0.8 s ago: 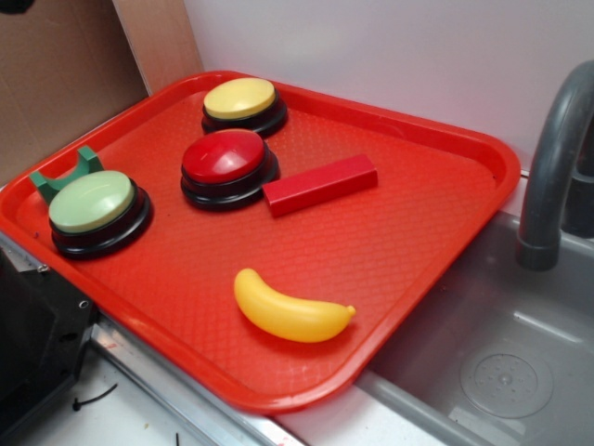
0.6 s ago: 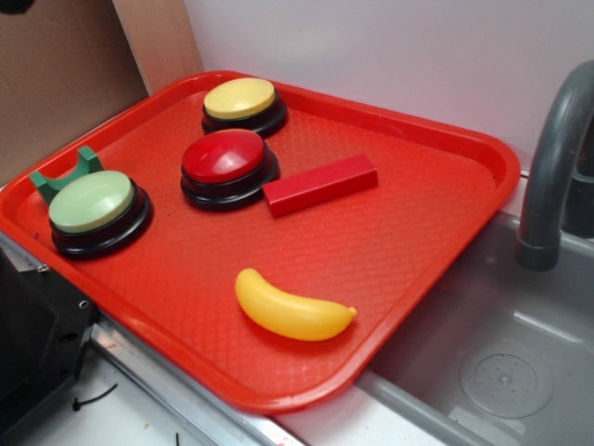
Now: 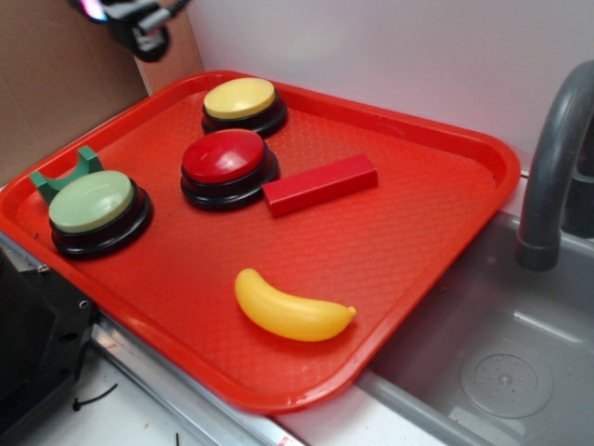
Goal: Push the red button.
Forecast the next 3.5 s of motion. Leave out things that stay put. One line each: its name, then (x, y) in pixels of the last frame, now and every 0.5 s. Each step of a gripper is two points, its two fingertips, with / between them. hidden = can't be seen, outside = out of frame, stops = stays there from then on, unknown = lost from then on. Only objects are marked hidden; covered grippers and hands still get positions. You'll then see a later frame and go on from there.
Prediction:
robot's right gripper: (110, 25)/(153, 52) (194, 96)/(224, 127) (216, 129)/(244, 160) (209, 130)/(238, 157) (189, 101)/(222, 127) (182, 86)/(216, 112) (177, 73)/(212, 98) (174, 67)/(209, 92)

